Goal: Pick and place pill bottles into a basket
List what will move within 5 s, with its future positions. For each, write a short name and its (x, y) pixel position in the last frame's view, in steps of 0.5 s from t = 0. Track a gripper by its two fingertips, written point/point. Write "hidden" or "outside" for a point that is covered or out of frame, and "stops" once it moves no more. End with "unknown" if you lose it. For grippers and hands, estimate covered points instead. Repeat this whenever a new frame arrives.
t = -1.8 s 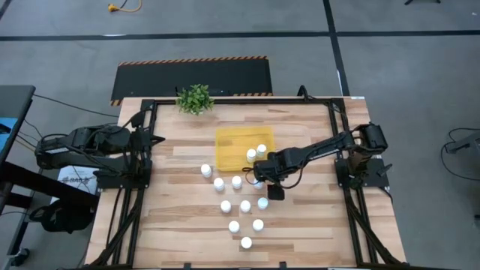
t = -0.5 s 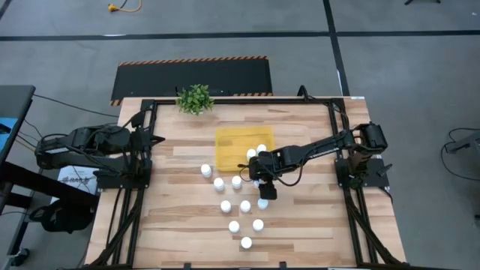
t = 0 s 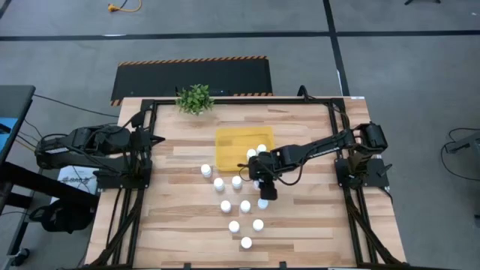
white pill bottle: (258, 183) (259, 179) (258, 164) (260, 151) (261, 151) (261, 155) stops
robot's right gripper: (259, 187)/(259, 179) (261, 184)/(260, 177) (260, 165)/(260, 157) (261, 153)/(261, 145) (266, 158)/(265, 150) (262, 160)/(262, 152) stops

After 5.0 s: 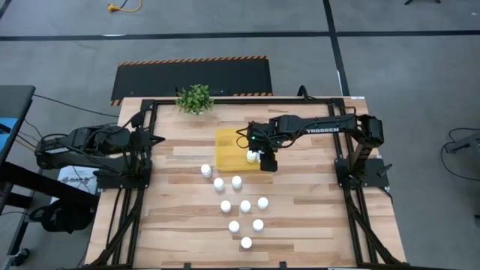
robot's right gripper: (262, 158)/(262, 151) (261, 158)/(261, 151) (263, 162)/(263, 155) (263, 163)/(263, 154) (263, 163)/(263, 155) (264, 164)/(264, 156) (264, 164)/(264, 155) (264, 164)/(264, 155) (266, 164)/(266, 155) (267, 162)/(266, 153) (278, 159)/(278, 150)

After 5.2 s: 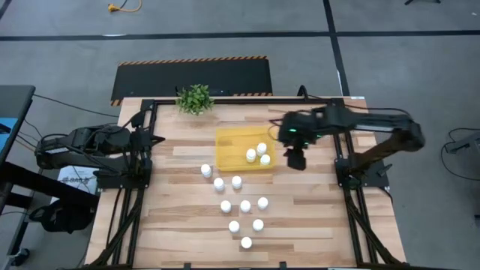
white pill bottle: (263, 203) (263, 203) (263, 203) (263, 203) (263, 203) (263, 203) (263, 203) (263, 203) (261, 197) (260, 187) (255, 159)
robot's right gripper: (284, 156)/(284, 148) (288, 180)/(289, 173) (281, 193)/(281, 187) (276, 205)/(275, 195) (274, 207)/(273, 196) (271, 209)/(269, 197) (265, 208)/(263, 196) (263, 208)/(261, 197) (262, 206)/(261, 198) (259, 195)/(257, 187) (251, 161)/(251, 152)

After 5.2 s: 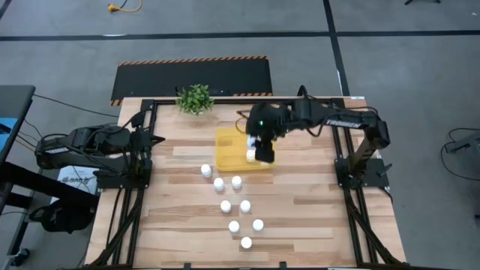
white pill bottle: (253, 143) (255, 130) (257, 133) (256, 137) (256, 138) (256, 139) (256, 140) (255, 140) (255, 140) hidden (255, 140)
robot's right gripper: (252, 145)/(253, 137) (254, 131)/(255, 124) (255, 134)/(255, 127) (255, 137)/(255, 131) (255, 138)/(255, 131) (257, 141)/(258, 135) (254, 141)/(255, 134) (254, 143)/(254, 135) (254, 140)/(254, 131) (265, 162)/(264, 154) (276, 197)/(275, 189)

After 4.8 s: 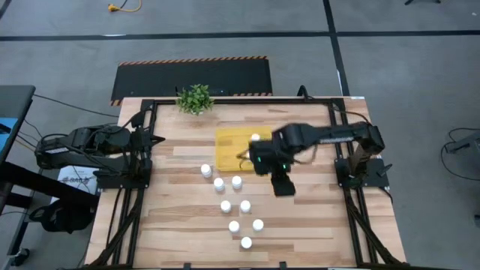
robot's right gripper: (275, 188)/(273, 180) (275, 208)/(276, 199) (270, 223)/(273, 209) (272, 224)/(276, 211) (275, 229)/(275, 216) (270, 227)/(269, 214) (264, 229)/(262, 216) (259, 234)/(257, 221) (258, 235)/(255, 222) (257, 234)/(254, 223) (259, 230)/(258, 221)

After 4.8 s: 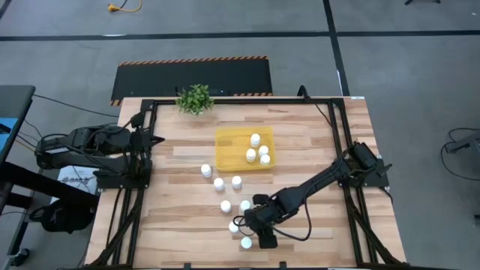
white pill bottle: hidden (268, 197) (268, 166) (267, 137) (265, 132) (265, 137) (265, 139) hidden (265, 140) stops
robot's right gripper: (256, 232)/(255, 224) (265, 212)/(265, 204) (266, 164)/(267, 157) (266, 138)/(267, 131) (264, 134)/(265, 127) (262, 136)/(263, 131) (262, 137)/(262, 134) (259, 157)/(258, 152) (257, 190)/(256, 177) (257, 203)/(257, 190) (258, 225)/(257, 211)

